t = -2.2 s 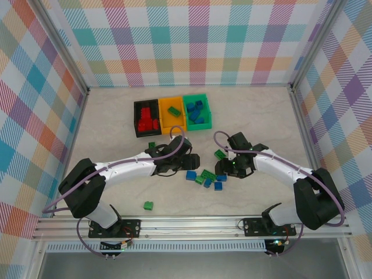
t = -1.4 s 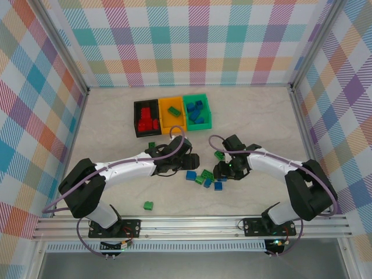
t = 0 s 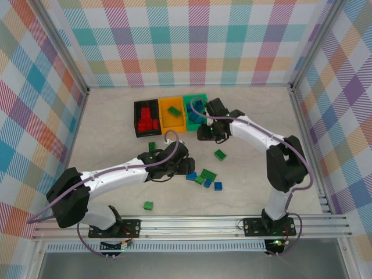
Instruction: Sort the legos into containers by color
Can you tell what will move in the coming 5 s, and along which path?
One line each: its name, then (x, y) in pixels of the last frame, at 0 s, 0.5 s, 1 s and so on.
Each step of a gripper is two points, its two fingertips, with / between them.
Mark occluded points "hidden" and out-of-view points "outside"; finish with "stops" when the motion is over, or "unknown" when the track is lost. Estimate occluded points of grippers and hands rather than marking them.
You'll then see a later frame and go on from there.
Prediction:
robot's left gripper: (178, 165)/(191, 165) (173, 170)/(187, 170) (174, 173)/(188, 173) (182, 173)/(197, 174) (188, 172)/(201, 174) (183, 173)/(196, 175) (186, 174)/(197, 175) (186, 174)/(195, 175) (186, 157)/(195, 158) (190, 113)/(200, 111) (186, 116)/(199, 113)
robot's right gripper: (201, 137)/(208, 137) (195, 109)/(206, 108) (205, 132)/(215, 132) (214, 149)/(225, 149) (214, 148)/(224, 148) (214, 147)/(225, 148) (215, 149)/(225, 149) (215, 149)/(226, 150) (216, 151)/(226, 151) (220, 158)/(231, 159) (220, 161)/(231, 162)

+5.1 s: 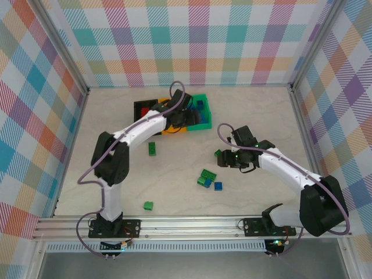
square blue lego brick: (218, 186) (218, 186) (218, 186) hidden hidden hidden hidden (218, 174) (214, 154) (205, 114) (202, 108)
robot's left gripper: (184, 122)/(197, 120) (181, 144)/(193, 141) (180, 154)/(192, 151) (177, 155)/(189, 152) (174, 155)/(186, 152) (169, 157)/(181, 154) (167, 157)/(179, 154) (162, 158)/(174, 155) (160, 159)/(172, 156) (156, 162)/(168, 158) (149, 165)/(161, 160)
robot's right gripper: (220, 162)/(230, 163) (219, 171)/(229, 172) (219, 183)/(229, 184) (215, 191)/(226, 192) (219, 191)/(225, 191) (214, 180)/(221, 179) (215, 180)/(225, 178) (215, 174)/(221, 173) (212, 148)/(218, 148) (203, 108)/(209, 108) (200, 112)/(210, 113)

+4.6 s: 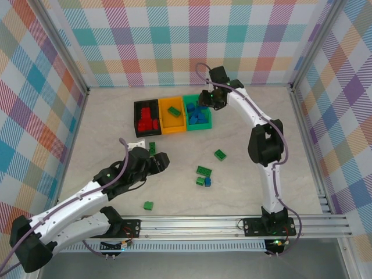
small blue lego brick: (208, 182) (208, 182) (208, 182) (208, 182) (209, 182) hidden (202, 115) (199, 115) (194, 115) stops
robot's left gripper: (154, 162)/(166, 158) (149, 165)/(161, 161) (155, 164)/(167, 160) (162, 164)/(174, 161) (162, 163)/(173, 160) (162, 165)/(174, 161) (163, 166)/(175, 162) stops
robot's right gripper: (201, 104)/(207, 104) (203, 118)/(212, 119) (210, 165)/(219, 165) (205, 181)/(214, 180) (207, 182)/(212, 182) (206, 171)/(211, 170) (204, 130)/(209, 131) (194, 102)/(201, 104) (207, 128)/(216, 129) (216, 151)/(226, 151) (215, 154)/(224, 154)

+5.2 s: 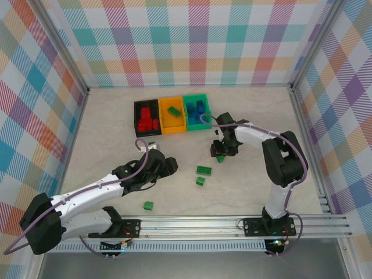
medium green lego brick: (219, 157) (212, 150) (199, 135) (185, 123) (172, 112) (167, 107) (167, 107) (167, 107) hidden hidden hidden
robot's left gripper: (162, 167)/(174, 164) (161, 168)/(174, 164) (159, 170)/(172, 166) (168, 174)/(180, 170) (196, 175)/(209, 175) (197, 179)/(211, 181) (192, 178)/(206, 181) (195, 181)/(201, 183) (189, 168)/(195, 169) (171, 117)/(178, 116) (162, 126)/(176, 125)
robot's right gripper: (214, 156)/(223, 156) (213, 156)/(217, 156) (188, 123)/(193, 123) (173, 108)/(182, 109) (191, 120)/(201, 121) (213, 139)/(224, 140) (214, 144)/(225, 144) (214, 145)/(225, 145) (215, 149)/(226, 150) (214, 157)/(224, 159) (209, 164)/(220, 165)

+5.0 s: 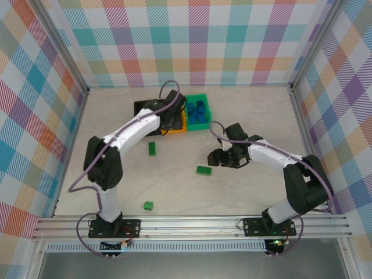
small green lego brick: hidden (173, 115) (173, 115) (173, 115) hidden (166, 115) (166, 115) (166, 115) hidden hidden hidden
long green lego brick: (204, 170) (204, 170) (203, 170) (192, 150) (176, 120) (175, 118) stops
robot's left gripper: (162, 125)/(176, 125) (143, 157)/(158, 153) (137, 176)/(151, 171) (142, 185)/(156, 180) (141, 194)/(157, 190) (140, 203)/(156, 201) (150, 202)/(157, 202) (163, 167)/(170, 167) (170, 127)/(176, 127) (159, 115)/(173, 114) (148, 139)/(164, 137)
robot's right gripper: (209, 164)/(220, 165) (196, 169)/(211, 167) (201, 172)/(209, 169) (186, 153)/(192, 151) (168, 109)/(180, 107) (182, 131)/(195, 129) (195, 150)/(208, 148) (202, 162)/(215, 160) (205, 170)/(218, 169) (209, 173)/(222, 173) (208, 175)/(222, 175)

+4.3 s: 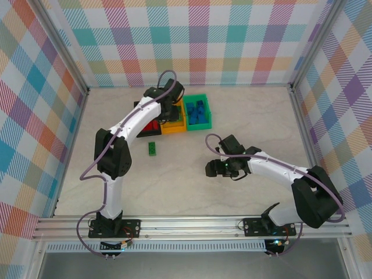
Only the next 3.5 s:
long green lego brick: (152, 149) (152, 149) (152, 149) (154, 148) hidden (170, 112) stops
robot's left gripper: (164, 119)/(170, 119) (155, 123)/(171, 122) (146, 157)/(162, 156) (151, 152)/(158, 151) (162, 118)/(167, 117) (147, 134)/(166, 132) (108, 151)/(128, 145) (113, 145)/(132, 141)
robot's right gripper: (208, 173)/(221, 173) (209, 174)/(222, 174) (208, 175)/(221, 176) (209, 173)/(222, 173) (212, 171)/(226, 171) (231, 147)/(247, 150) (247, 140)/(268, 142) (248, 137)/(267, 138)

